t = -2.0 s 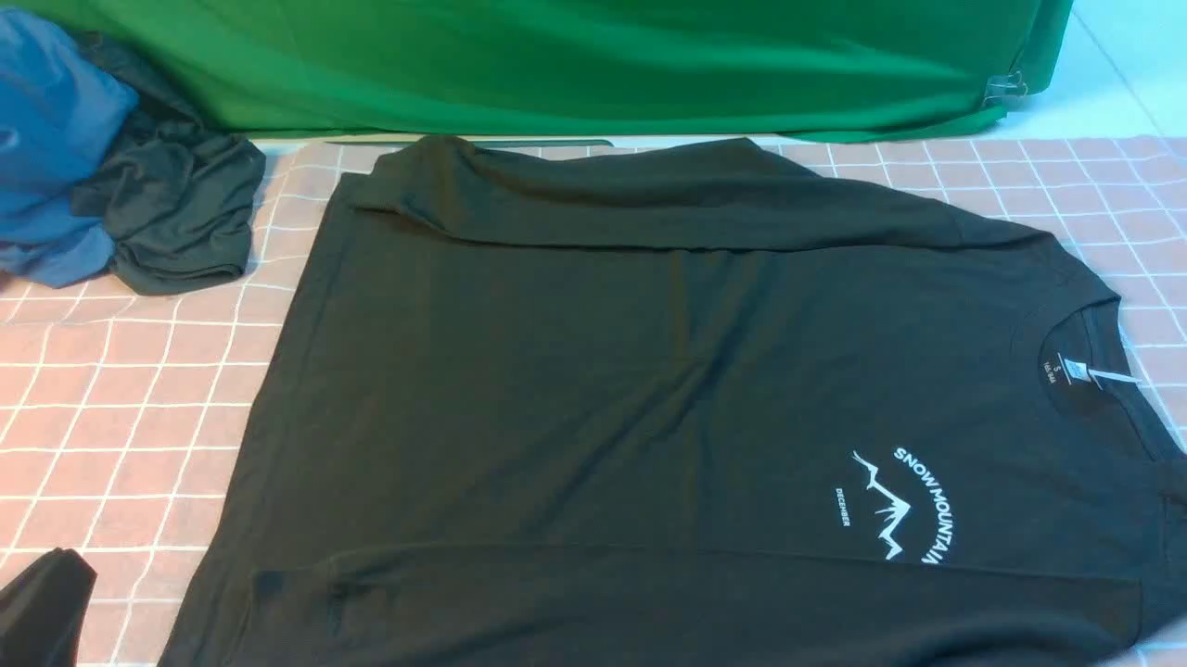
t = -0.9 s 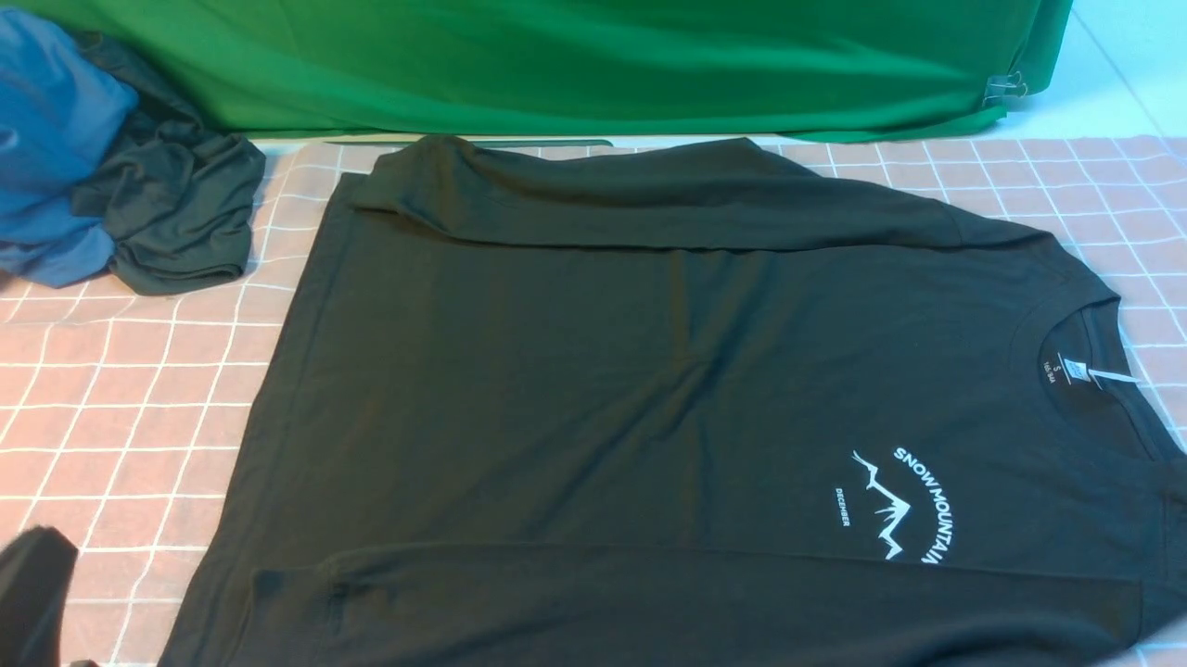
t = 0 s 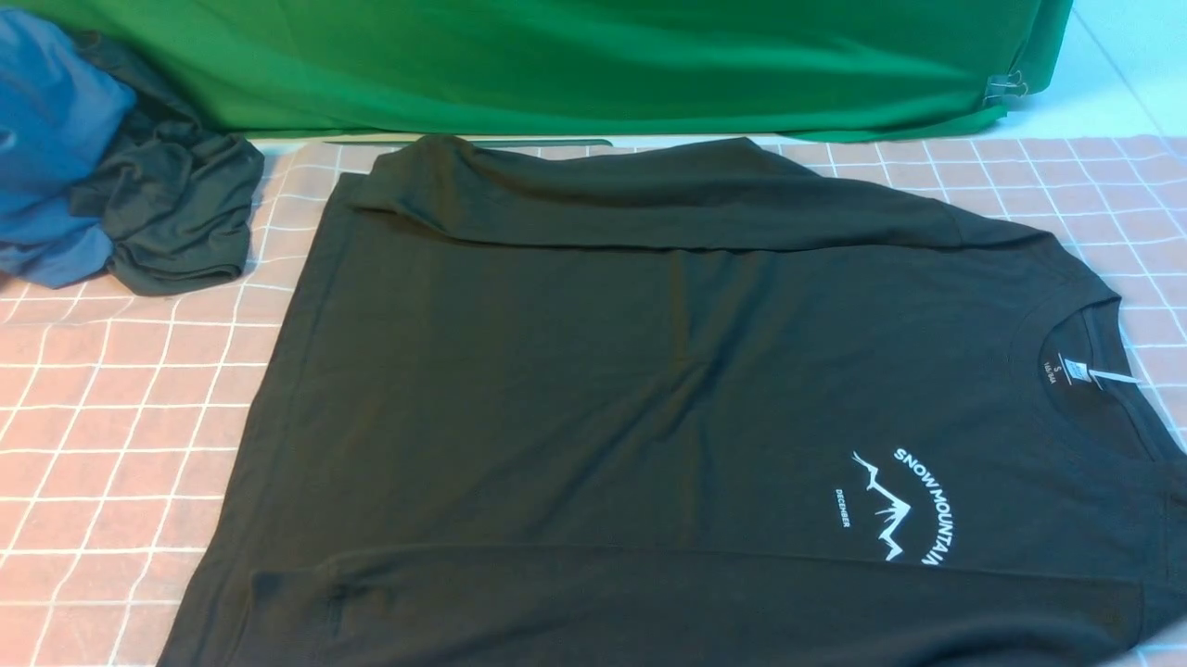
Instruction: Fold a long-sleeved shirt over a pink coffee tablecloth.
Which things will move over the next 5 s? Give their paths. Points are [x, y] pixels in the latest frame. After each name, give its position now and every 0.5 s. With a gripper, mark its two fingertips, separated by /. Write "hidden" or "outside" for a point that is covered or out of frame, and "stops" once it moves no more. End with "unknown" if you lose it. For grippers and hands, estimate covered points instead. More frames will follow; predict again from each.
dark long-sleeved shirt: [664, 424] [664, 424] [664, 424] [664, 424] [664, 424] [664, 424] [663, 421] [658, 416] [651, 409] stops
robot's left gripper: outside [131, 452]/[133, 450] [261, 560]/[264, 560] [233, 565]/[299, 569] [251, 574]/[300, 578] [255, 582]/[262, 583] [278, 409]/[285, 410] [299, 316]/[306, 317] [313, 255]/[320, 256] [337, 245]/[343, 246] [346, 266]/[353, 268]
robot's right gripper: outside outside [1139, 407]/[1145, 405] [1138, 389]/[1145, 387] [1138, 384]/[1145, 382] [1138, 384]/[1145, 382] [1137, 383]/[1145, 381] [1130, 378]/[1142, 375] stops

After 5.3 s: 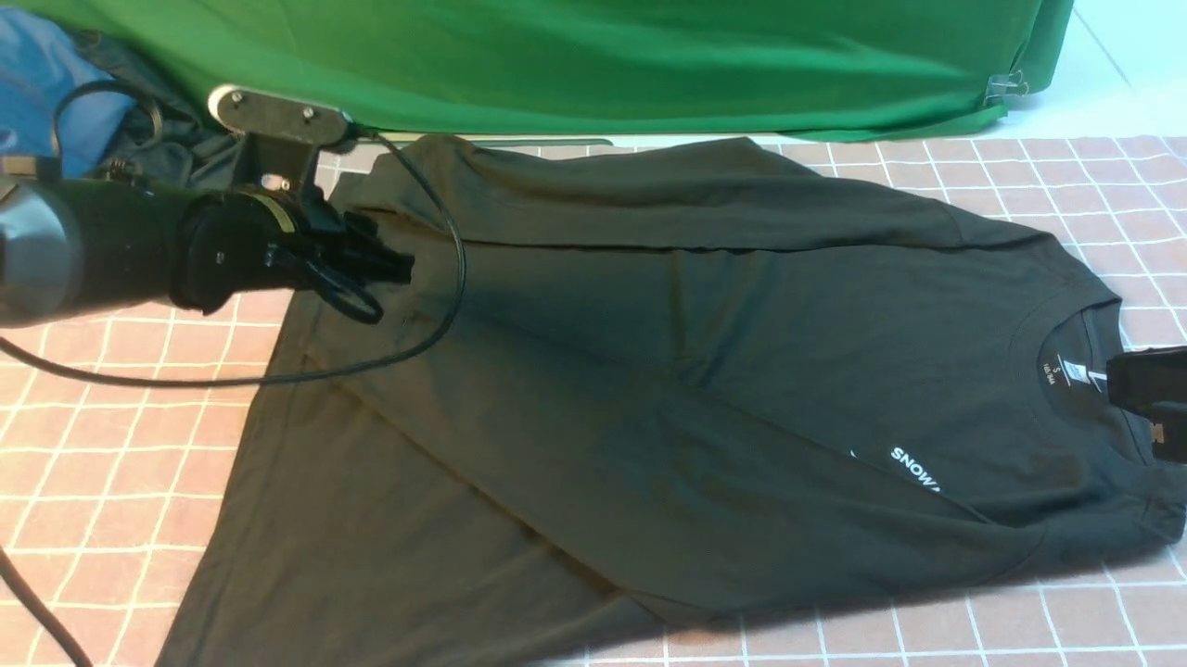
robot's left gripper: [337, 238]/[375, 248] [335, 157]/[364, 142] [366, 203]/[413, 171] [363, 209]/[410, 179] [381, 189]/[384, 187] [348, 147]/[351, 145] [371, 200]/[376, 199] [332, 231]/[337, 231] [329, 363]/[334, 362] [318, 417]/[323, 416] [257, 467]/[326, 454]

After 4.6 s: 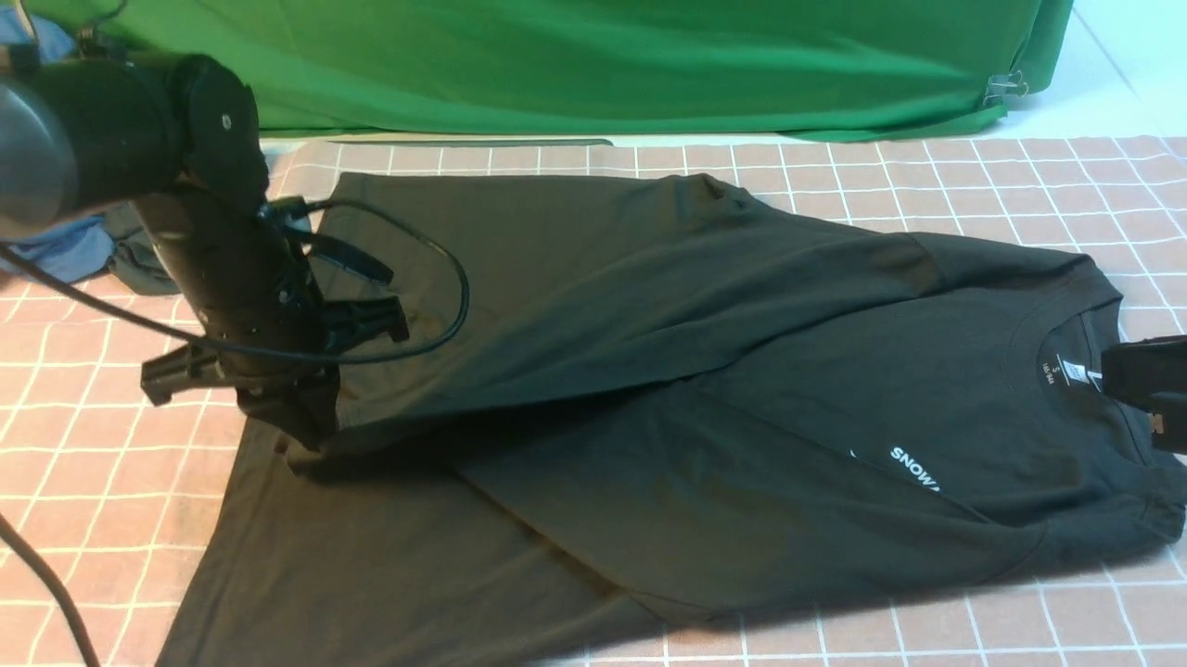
robot's left gripper: [317, 433]/[324, 432] [248, 455]/[329, 440] [338, 430]/[356, 425] [286, 500]/[289, 499] [146, 647]/[150, 646] outside outside [147, 640]/[153, 638] [128, 613]/[134, 612] [140, 588]/[147, 586] [127, 554]/[133, 553]
robot's right gripper: [1117, 366]/[1145, 361] [1115, 372]/[1145, 366] [1115, 372]/[1146, 365] [1113, 376]/[1146, 369] [1110, 405]/[1143, 398] [1110, 405]/[1143, 398] [1110, 405]/[1143, 398] [1122, 531]/[1154, 523] [993, 589]/[1084, 584] [954, 570]/[1021, 571] [1023, 555]/[1034, 553]

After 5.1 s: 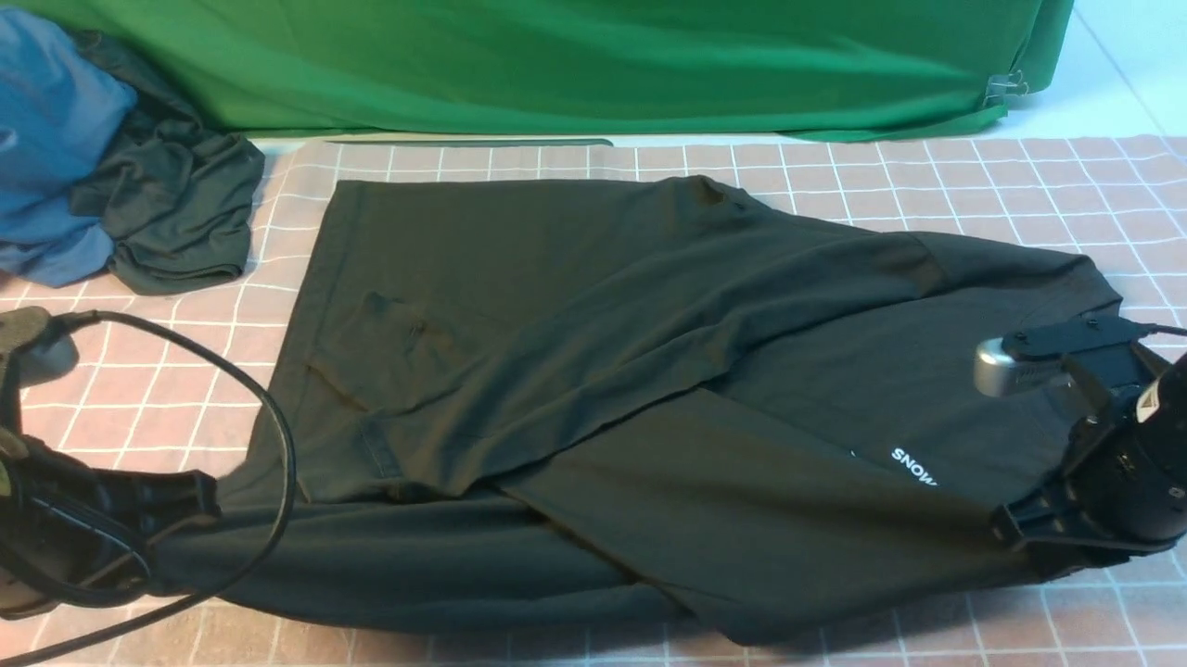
dark long-sleeved shirt: [645, 409] [658, 383] [673, 351] [677, 327] [670, 322] [668, 321] [667, 318] [666, 308] [665, 297] stops
robot's left gripper: [121, 556]/[128, 555] [159, 498]/[165, 496] [208, 312]/[213, 310] [281, 217]/[285, 215] [299, 217]/[302, 215] [299, 232]/[303, 230] [309, 226]/[312, 224] [314, 225]/[318, 224] [312, 175]/[315, 173] [295, 136]/[298, 134] [288, 135]/[292, 133]
robot's right gripper: [1039, 558]/[1050, 556] [1044, 496]/[1055, 493] [1045, 383]/[1056, 381] [990, 282]/[1000, 281] [926, 215]/[995, 211] [857, 333]/[907, 294] [846, 319]/[885, 273] [838, 323]/[844, 316] [869, 255]/[873, 251] [861, 213]/[866, 208] [839, 232]/[869, 205]

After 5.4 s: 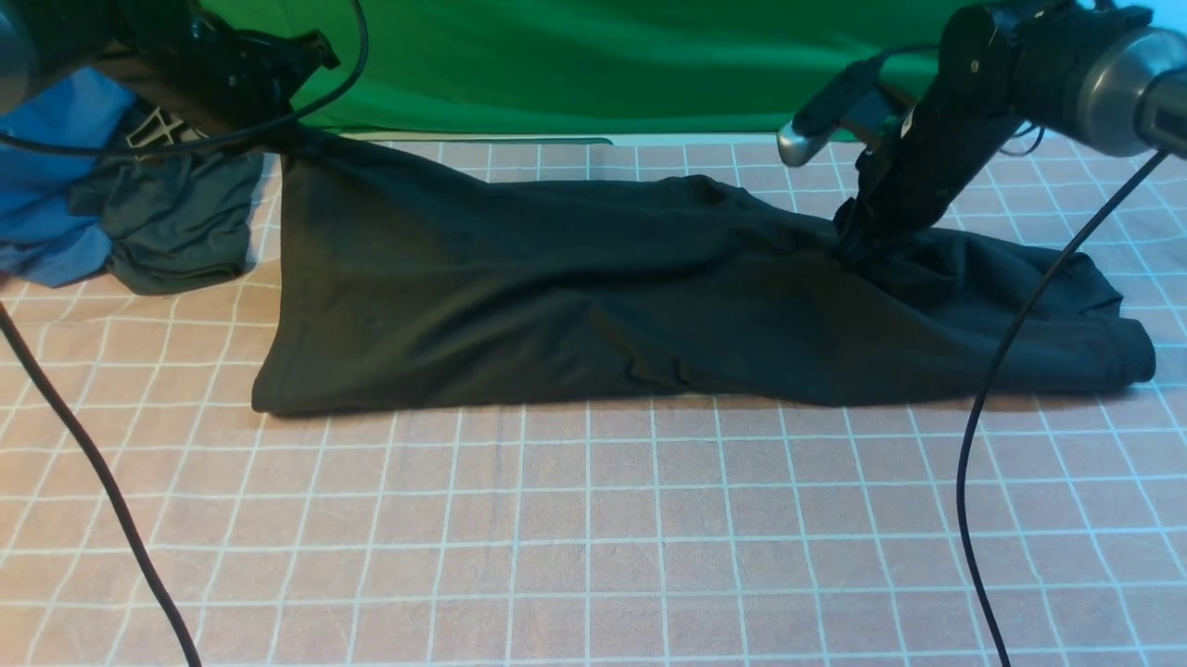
dark long-sleeved shirt: [664, 293] [664, 293] [664, 293] [664, 293] [664, 280] [664, 265] [665, 269] [665, 273] [666, 278] stops
robot's left gripper: [288, 135]/[292, 134] [288, 135]/[292, 133] [288, 135]/[291, 133] [288, 134]/[291, 133] [288, 134]/[292, 132] [285, 109]/[289, 108] [289, 124]/[293, 122] [265, 124]/[305, 111] [212, 239]/[260, 224] [231, 348]/[314, 327] [305, 377]/[330, 368]
robot's right gripper: [847, 259]/[876, 231] [859, 252]/[863, 249] [872, 238]/[877, 234] [848, 268]/[885, 238] [857, 267]/[866, 259] [873, 191]/[879, 186] [854, 171]/[860, 166] [839, 156]/[886, 129] [970, 78]/[974, 76] [961, 85]/[966, 83] [954, 86]/[958, 84]

